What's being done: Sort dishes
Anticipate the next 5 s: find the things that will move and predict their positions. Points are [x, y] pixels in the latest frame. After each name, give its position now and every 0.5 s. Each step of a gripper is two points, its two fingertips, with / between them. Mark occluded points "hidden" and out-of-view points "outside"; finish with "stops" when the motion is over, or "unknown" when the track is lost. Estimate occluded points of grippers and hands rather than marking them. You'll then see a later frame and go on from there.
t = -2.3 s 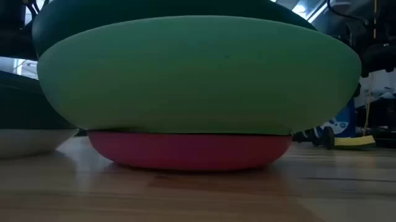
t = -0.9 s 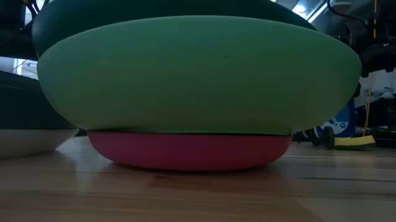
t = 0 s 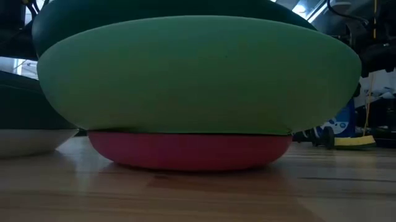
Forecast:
light green plate: [199, 78] [199, 78] [199, 78] [199, 78] [199, 78] [199, 78] [199, 78] [202, 75] [206, 70] [210, 65] [212, 63]
dark teal plate: [181, 48] [181, 48] [181, 48] [181, 48] [181, 48] [181, 48] [181, 48] [182, 43] [185, 34] [188, 25] hidden
left gripper: [93, 83]/[118, 83] [91, 83]/[116, 83] [84, 78]/[111, 78] [71, 62]/[103, 62] [64, 42]/[98, 42] [60, 38]/[94, 36] [37, 57]/[87, 49] [40, 62]/[91, 51] [71, 46]/[103, 39] [102, 31]/[116, 27] outside

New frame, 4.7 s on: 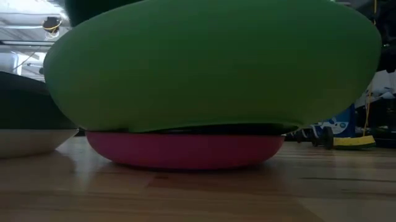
left gripper: [114, 25]/[121, 22] outside outside [159, 40]/[166, 40] [167, 55]/[173, 55] [167, 71]/[173, 71] [167, 77]/[173, 77] [165, 77]/[176, 77] [160, 74]/[179, 74] [159, 66]/[179, 66] [158, 59]/[179, 59]

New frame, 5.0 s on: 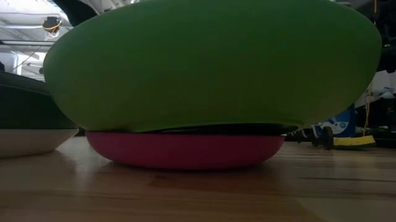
left gripper: [158, 59]/[179, 59] [161, 58]/[184, 58] [164, 57]/[188, 57] [167, 55]/[192, 55] [173, 55]/[198, 55] [176, 55]/[201, 55] [173, 59]/[198, 59] [170, 63]/[194, 63] [170, 69]/[191, 69] [170, 74]/[189, 74] [170, 77]/[186, 77]
right gripper: [303, 99]/[312, 102] [301, 96]/[310, 99] [299, 93]/[308, 96] [297, 89]/[306, 93] [288, 80]/[297, 83] [278, 74]/[288, 77] [272, 71]/[282, 74] [272, 72]/[282, 75] [272, 74]/[282, 78] [272, 77]/[282, 80] [280, 85]/[289, 88]

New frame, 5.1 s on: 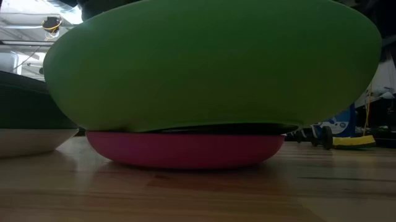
light green plate: [212, 63] [212, 66] [209, 79] [202, 81] [193, 84] [183, 86] [177, 90] [181, 101] stops
pink plate: [185, 149] [186, 148] [189, 145] [192, 146] [194, 146] [196, 147] [198, 147] stops
left gripper: [170, 77]/[186, 77] [170, 82]/[186, 82] [171, 90]/[186, 90] [174, 93]/[189, 93] [177, 96]/[192, 96] [181, 100]/[195, 100] [184, 101]/[198, 101] [191, 94]/[206, 91] [160, 88]/[173, 85] [146, 78]/[158, 76] [132, 74]/[144, 71]
right gripper: [282, 86]/[291, 89] [295, 98]/[304, 101] [299, 110]/[307, 113] [292, 112]/[300, 115] [285, 112]/[293, 115] [277, 112]/[285, 115] [269, 112]/[277, 115] [251, 106]/[259, 109] [247, 105]/[255, 108] stops

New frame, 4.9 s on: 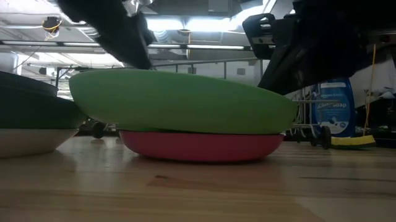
light green plate: [182, 104] [182, 105] [180, 108] [175, 110] [166, 112] [176, 114] [204, 118] [205, 118] [205, 118] [203, 116] [202, 115]
pink plate: [201, 146] [201, 146] [201, 146] [198, 146] [190, 146] [192, 145] [199, 145] stops
left gripper: [141, 70]/[152, 68] [106, 85]/[123, 83] [100, 89]/[123, 89] [90, 85]/[125, 87] [87, 85]/[126, 87] [98, 92]/[133, 92] [124, 105]/[148, 101] [123, 107]/[148, 102] [122, 107]/[148, 103] [119, 109]/[151, 104] [116, 110]/[148, 106]
right gripper: [247, 105]/[255, 108] [247, 107]/[254, 110] [246, 111]/[253, 114] [244, 113]/[252, 115] [239, 115]/[246, 118] [236, 114]/[244, 117] [239, 112]/[246, 115] [246, 88]/[252, 92] [264, 95]/[271, 99] [273, 108]/[281, 111] [274, 108]/[282, 111]

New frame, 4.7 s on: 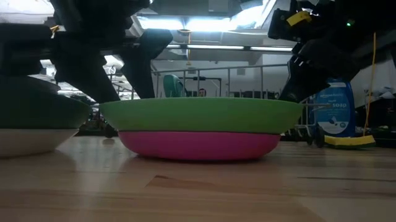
light green plate: [201, 115] [203, 115] [206, 114] [212, 106] [221, 87] [230, 72] [232, 73] [232, 79] [236, 93] [238, 114] [238, 114]
pink plate: [199, 145] [199, 145] [200, 144] [208, 135] [218, 115] [228, 97] [230, 100] [228, 110] [240, 123] [239, 147] [239, 147]
white plate: hidden hidden hidden hidden hidden hidden hidden [229, 72] [226, 60] [227, 39] [222, 20]
left gripper: [117, 110]/[153, 105] [116, 110]/[144, 106] [118, 109]/[139, 105] [132, 96]/[146, 91] [149, 65]/[161, 59] [170, 42]/[181, 34] [179, 38]/[188, 28] [184, 38]/[193, 26] [198, 23]/[203, 14] [203, 0]/[208, 0] outside
right gripper: [273, 109]/[281, 112] [275, 107]/[283, 110] [274, 104]/[283, 107] [266, 89]/[275, 92] [268, 54]/[276, 58] [284, 31]/[292, 36] [301, 18]/[311, 24] [323, 3]/[334, 14] outside outside outside

